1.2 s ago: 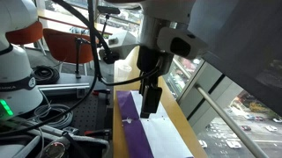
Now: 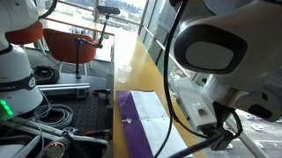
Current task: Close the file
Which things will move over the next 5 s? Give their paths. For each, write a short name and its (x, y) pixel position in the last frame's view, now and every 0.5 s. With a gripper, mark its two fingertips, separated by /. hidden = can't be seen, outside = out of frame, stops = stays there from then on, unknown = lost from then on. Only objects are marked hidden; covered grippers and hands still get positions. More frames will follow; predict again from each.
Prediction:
purple file folder with white paper: (149, 124) (149, 124) (149, 124) (149, 124) (149, 124) (148, 124) (149, 123) (152, 125) (159, 141) (171, 150) (160, 139)
gripper: (204, 145)/(191, 120) outside/(194, 142) outside/(190, 144) outside/(184, 148) outside/(180, 148) outside/(180, 150) (182, 154)/(182, 154) (193, 147)/(193, 146) (221, 154)/(221, 153) (234, 133)/(233, 133) (213, 120)/(213, 120)

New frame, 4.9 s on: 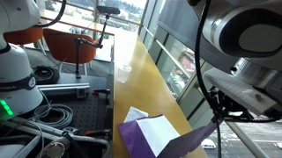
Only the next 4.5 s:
purple file folder with white paper: (160, 140) (159, 137) (158, 135) (157, 133) (156, 133) (153, 133) stops
gripper: (215, 122)/(214, 122) (213, 118)/(213, 118) (209, 110)/(209, 110) (201, 110)/(201, 110) (195, 106)/(186, 100) (197, 105)/(181, 93) (196, 105)/(181, 88) (193, 114)/(181, 94) (184, 105)/(176, 86) (183, 103)/(176, 84)

